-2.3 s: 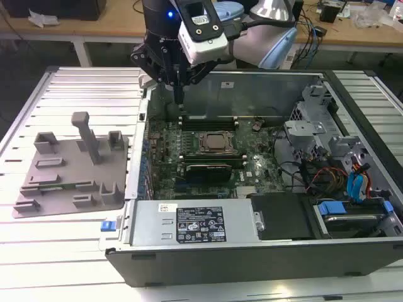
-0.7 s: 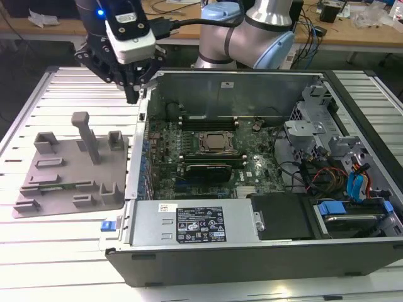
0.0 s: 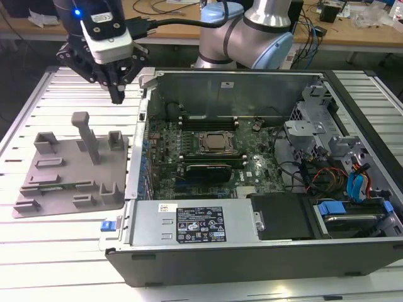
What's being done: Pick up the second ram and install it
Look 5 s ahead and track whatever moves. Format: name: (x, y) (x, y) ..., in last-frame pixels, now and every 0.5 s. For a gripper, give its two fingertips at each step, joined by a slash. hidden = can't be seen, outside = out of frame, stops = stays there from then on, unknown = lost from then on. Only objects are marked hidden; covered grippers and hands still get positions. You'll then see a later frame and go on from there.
gripper: (117, 107)/(117, 107) (102, 107)/(102, 107) (93, 107)/(93, 107) (80, 107)/(80, 107) (66, 108)/(66, 108) (56, 108)/(56, 108) (43, 108)/(43, 108) (32, 108)/(32, 108) (22, 108)/(22, 108) (22, 109)/(22, 109) (23, 113)/(23, 113)

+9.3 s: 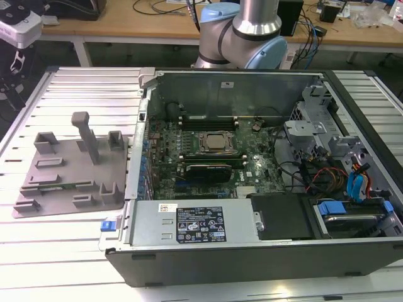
gripper: (18, 112)/(18, 112) (17, 113)/(17, 113) (17, 113)/(17, 113) (16, 113)/(16, 113) (16, 113)/(16, 113) (15, 113)/(15, 113) (15, 113)/(15, 113) (14, 114)/(14, 114) (14, 114)/(14, 114) (14, 114)/(13, 114) (18, 113)/(13, 120)

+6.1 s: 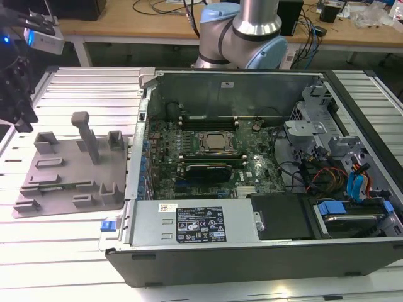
gripper: (30, 129)/(26, 137) (33, 135)/(29, 142) (36, 141)/(32, 148) (39, 146)/(35, 154) (42, 151)/(39, 159) (45, 157)/(42, 164) (47, 161)/(44, 169) (50, 166)/(47, 173) (51, 171)/(48, 178) (50, 187)/(48, 195) (57, 190)/(55, 197)

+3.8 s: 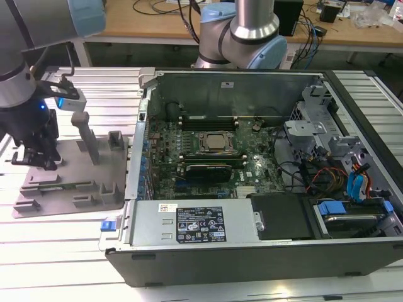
green RAM stick: (57, 187) (57, 187) (57, 187) (58, 186) (58, 186) (59, 186) (58, 185) (56, 184) (52, 177) (49, 173) (47, 169)
gripper: (51, 168)/(48, 175) (49, 185)/(46, 193) (54, 190)/(52, 197) (58, 190)/(55, 198) (57, 194)/(57, 194) (57, 193)/(57, 194) (57, 193)/(57, 194) (55, 190)/(54, 190) (51, 184)/(51, 184) (48, 179)/(48, 180) (46, 175)/(46, 176)

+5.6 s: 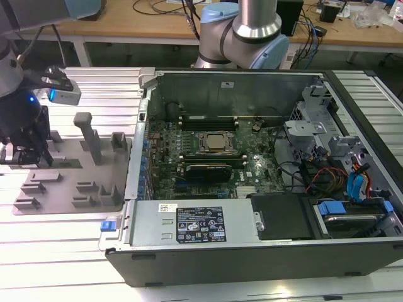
green RAM stick: (44, 164) (41, 159) (39, 154) (36, 150) (33, 145) (30, 139) (25, 133) (21, 126) (17, 119) (13, 112) (9, 107)
gripper: (43, 171)/(43, 171) (40, 166)/(40, 166) (38, 163)/(38, 163) (35, 157)/(35, 157) (32, 152)/(32, 152) (29, 147)/(29, 148) (24, 139)/(24, 139) (20, 133)/(20, 133) (16, 125)/(15, 126) (11, 117)/(11, 118) (7, 110)/(6, 111)

